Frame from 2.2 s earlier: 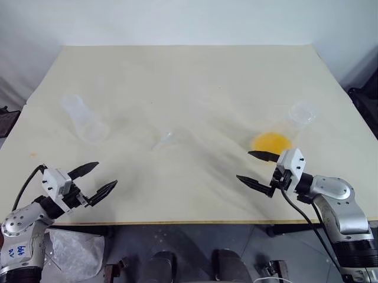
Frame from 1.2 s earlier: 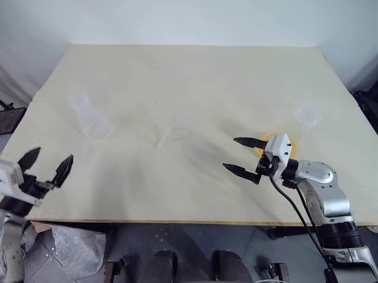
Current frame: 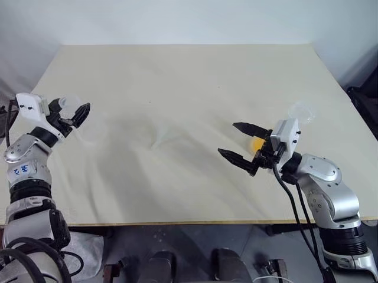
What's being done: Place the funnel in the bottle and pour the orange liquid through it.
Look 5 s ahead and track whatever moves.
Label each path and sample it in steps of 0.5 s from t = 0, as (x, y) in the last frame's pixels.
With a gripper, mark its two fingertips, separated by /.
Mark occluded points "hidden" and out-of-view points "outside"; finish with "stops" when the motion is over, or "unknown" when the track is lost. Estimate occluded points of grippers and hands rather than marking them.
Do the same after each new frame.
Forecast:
translucent plastic bottle: (84, 120) (87, 116) (127, 114) (182, 131) (218, 151) (221, 151) stops
clear funnel: (164, 137) (166, 138) (168, 138) (170, 138) stops
clear flask with orange liquid: (280, 132) (281, 132) (283, 133) (286, 134) stops
left gripper: (65, 98)/(90, 103) (74, 97)/(94, 102) (123, 90)/(139, 102) (186, 106)/(196, 124) (226, 131)/(232, 151) (233, 131)/(238, 156) (222, 127)/(228, 155) (182, 118)/(191, 143) (140, 120)/(152, 141) (129, 138)/(139, 160) (151, 132)/(159, 152)
right gripper: (233, 124)/(217, 149) (234, 121)/(219, 146) (240, 129)/(228, 156) (254, 142)/(243, 170) (266, 150)/(252, 177) (267, 148)/(252, 175) (269, 144)/(254, 171) (270, 139)/(258, 167) (268, 139)/(258, 166) (265, 145)/(255, 174) (254, 154)/(242, 186)

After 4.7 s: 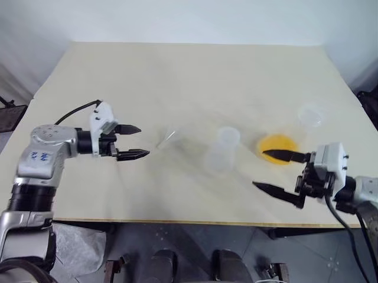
clear funnel: (172, 137) (172, 137) (172, 137) (172, 137) (172, 134) (179, 121) (205, 114) (230, 106) (244, 110) (246, 115) (246, 114)
left gripper: (142, 130)/(150, 152) (158, 133)/(164, 152) (165, 133)/(172, 151) (167, 132)/(173, 150) (165, 137)/(167, 141) (169, 126)/(172, 129) (199, 121)/(200, 126) (228, 117)/(229, 123) (241, 122)/(242, 128) (242, 125)/(243, 131) (242, 124)/(243, 131)
right gripper: (262, 152)/(252, 182) (248, 154)/(236, 188) (245, 155)/(230, 188) (261, 151)/(244, 180) (262, 148)/(246, 177) (266, 141)/(250, 171) (267, 141)/(251, 170) (268, 140)/(252, 169) (271, 141)/(254, 170) (274, 141)/(256, 170) (274, 141)/(256, 168)

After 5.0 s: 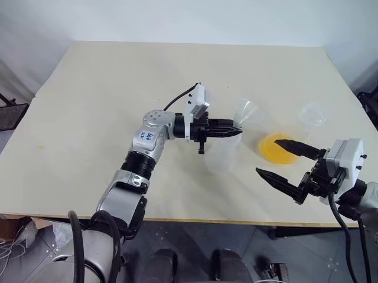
clear funnel: (246, 114) (247, 115) (248, 116) (256, 130) (264, 143) (248, 176) (226, 176) stops
left gripper: (242, 124)/(243, 131) (242, 124)/(243, 131) (243, 126)/(245, 132) (242, 122)/(244, 137) (242, 118)/(244, 141) (239, 114)/(241, 142) (213, 104)/(219, 130) (177, 115)/(183, 139) (159, 139)/(164, 164) (171, 156)/(175, 183) (210, 165)/(210, 198)
right gripper: (274, 141)/(256, 168) (274, 141)/(256, 168) (274, 141)/(256, 168) (274, 139)/(256, 167) (275, 138)/(257, 166) (275, 137)/(257, 165) (279, 138)/(263, 168) (287, 143)/(273, 173) (287, 154)/(277, 186) (284, 162)/(276, 193) (283, 168)/(276, 199)

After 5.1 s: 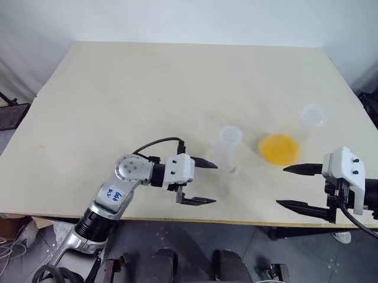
clear funnel: (228, 177) (227, 177) (230, 175) (231, 176) hidden hidden hidden (253, 150) (245, 112) (227, 106) (227, 108)
left gripper: (218, 167)/(217, 201) (234, 165)/(232, 196) (239, 158)/(238, 189) (243, 158)/(241, 188) (245, 165)/(243, 185) (247, 166)/(247, 173) (255, 154)/(256, 159) (254, 134)/(255, 137) (245, 96)/(247, 100) (219, 95)/(220, 98) (221, 97)/(222, 99)
right gripper: (283, 169)/(276, 200) (283, 173)/(273, 203) (283, 179)/(270, 208) (287, 173)/(272, 201) (290, 171)/(273, 197) (292, 170)/(275, 197) (295, 170)/(278, 196) (303, 165)/(286, 192) (296, 157)/(280, 184) (289, 154)/(274, 180) (288, 158)/(272, 184)

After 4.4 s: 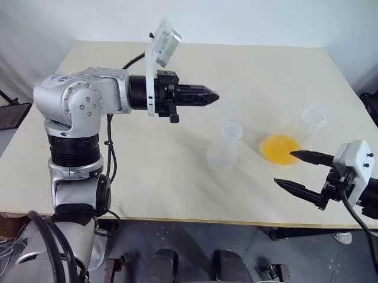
clear funnel: (227, 106) (227, 107) (227, 109) (227, 112) (228, 120) (231, 124) (233, 127) (232, 128) (230, 128) (229, 128) (226, 127)
left gripper: (218, 94)/(219, 97) (221, 96)/(222, 99) (223, 98)/(225, 101) (226, 102)/(227, 104) (229, 109)/(231, 112) (227, 100)/(235, 114) (202, 113)/(203, 141) (178, 137)/(178, 168) (168, 129)/(170, 160) (171, 125)/(174, 156) (171, 126)/(174, 157)
right gripper: (289, 153)/(274, 179) (288, 157)/(272, 183) (287, 161)/(270, 186) (286, 166)/(268, 190) (284, 169)/(266, 193) (285, 168)/(266, 193) (294, 157)/(275, 182) (314, 154)/(293, 175) (332, 148)/(304, 164) (319, 129)/(292, 141) (311, 111)/(283, 123)

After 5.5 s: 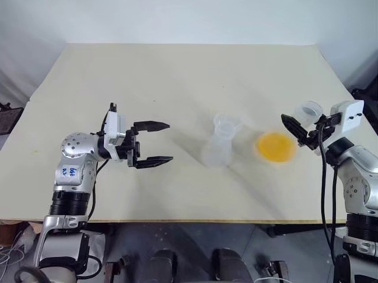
clear flask with orange liquid: (288, 133) (280, 129) (272, 110) (263, 102) (265, 90) (263, 84) (264, 83) (265, 77) (264, 73) (262, 72) (261, 73)
left gripper: (170, 126)/(173, 158) (171, 124)/(174, 155) (185, 120)/(187, 150) (193, 121)/(194, 152) (191, 121)/(193, 150) (191, 121)/(192, 150) (190, 121)/(192, 150) (191, 120)/(192, 149) (190, 119)/(192, 149) (185, 116)/(186, 145) (182, 113)/(184, 142)
right gripper: (304, 109)/(281, 114) (291, 105)/(268, 111) (270, 83)/(249, 103) (242, 83)/(231, 108) (237, 75)/(236, 105) (232, 78)/(236, 106) (230, 82)/(237, 109) (230, 80)/(237, 109) (227, 78)/(236, 108) (225, 80)/(235, 110) (224, 82)/(235, 111)

